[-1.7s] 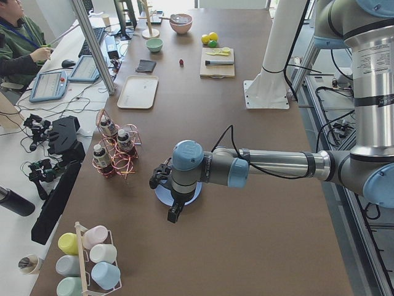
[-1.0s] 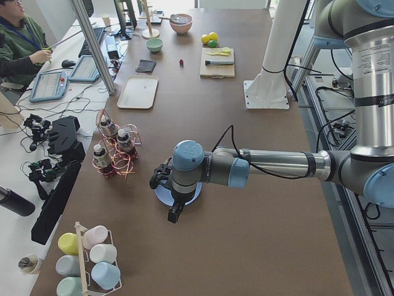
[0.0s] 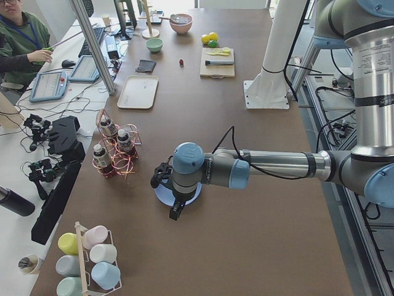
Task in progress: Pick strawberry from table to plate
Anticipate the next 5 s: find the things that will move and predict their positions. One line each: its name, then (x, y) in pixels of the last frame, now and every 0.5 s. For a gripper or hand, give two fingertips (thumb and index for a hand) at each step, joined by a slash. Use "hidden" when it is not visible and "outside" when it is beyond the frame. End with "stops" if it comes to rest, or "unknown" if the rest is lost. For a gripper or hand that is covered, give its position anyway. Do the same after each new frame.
blue plate: (178, 184) (178, 184) (178, 184) (178, 184) (178, 184) (178, 184) (178, 184) (178, 184) (178, 184) (178, 184) (187, 182)
person's hand: (49, 51)/(52, 55) (36, 61)/(40, 66) (24, 71)/(28, 77) (11, 81)/(15, 87) stops
robot's left gripper: (176, 213)/(187, 193) (173, 211)/(184, 190) (175, 211)/(186, 190) (175, 209)/(186, 188) (175, 212)/(185, 191) (167, 219)/(175, 198) (167, 218)/(174, 199) (170, 217)/(177, 199) (174, 215)/(181, 197) (175, 215)/(182, 198) (179, 212)/(183, 201)
robot's right gripper: (205, 1)/outside (205, 1)/outside (205, 1)/outside (205, 1)/outside (205, 1)/outside (204, 0)/outside (204, 0)/outside (204, 0)/outside (203, 2)/outside (201, 6)/(198, 2) (197, 9)/(195, 5)

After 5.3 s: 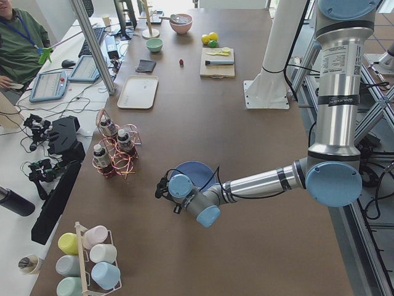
blue plate: (193, 181) (186, 160) (186, 137) (187, 114) (188, 91) (193, 87) (198, 88) (200, 89) stops
person's hand: (11, 80)/(14, 86) (4, 81)/(6, 86) (6, 81)/(8, 86) (8, 81)/(11, 86) (11, 81)/(14, 86) (8, 83)/(11, 88) (4, 85)/(7, 89) (5, 84)/(7, 89) (8, 83)/(9, 89) (7, 84)/(8, 89) (4, 85)/(7, 89)
robot's left gripper: (182, 204)/(183, 201) (181, 183)/(181, 182) (178, 152)/(178, 151) (181, 128)/(181, 128) (185, 106)/(185, 106) (194, 96)/(194, 96) (199, 100)/(199, 99) (201, 102)/(201, 102) (198, 105)/(198, 97) (191, 104)/(192, 92) (186, 101)/(187, 88)
robot's right gripper: (196, 9)/(194, 5) (194, 9)/(191, 5) (188, 15)/(187, 11) (184, 26)/(184, 21) (183, 35)/(184, 30) (185, 43)/(186, 37) (186, 47)/(187, 41) (185, 47)/(186, 42) (185, 48)/(187, 42) (185, 52)/(186, 46) (182, 60)/(184, 54)

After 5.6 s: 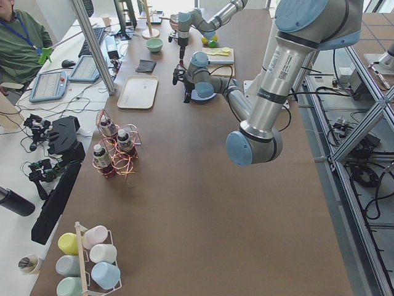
red strawberry: (181, 62) (181, 62) (181, 62) (181, 62) (182, 62) (185, 64) (192, 74) (199, 83) (201, 87) (203, 91) (203, 91)
robot's left gripper: (185, 103)/(187, 90) (185, 103)/(187, 91) (185, 104)/(187, 91) (184, 102)/(186, 89) (177, 108)/(181, 95) (169, 126)/(176, 114) (171, 143)/(177, 127) (172, 151)/(177, 135) (170, 164)/(177, 147) (171, 168)/(178, 152) (172, 172)/(179, 155)
robot's right gripper: (182, 64)/(183, 57) (181, 64)/(182, 58) (180, 64)/(181, 60) (178, 63)/(178, 61) (177, 61)/(178, 59) (183, 67)/(184, 65) (191, 77)/(191, 75) (197, 84)/(198, 82) (201, 90)/(201, 88) (201, 92)/(201, 88) (194, 85)/(195, 78)

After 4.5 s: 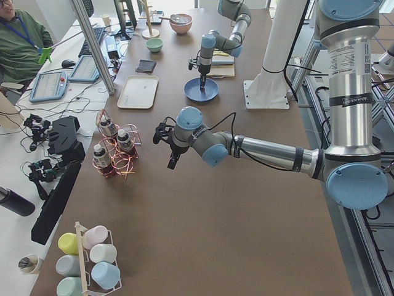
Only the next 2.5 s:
robot's left gripper: (171, 168)/(178, 152) (172, 172)/(179, 155) (171, 191)/(179, 174) (166, 204)/(176, 186) (167, 206)/(178, 188) (168, 207)/(178, 188)
robot's right gripper: (201, 91)/(201, 88) (195, 86)/(196, 78) (189, 63)/(190, 57) (188, 40)/(187, 35) (190, 18)/(188, 13) (194, 7)/(192, 2)

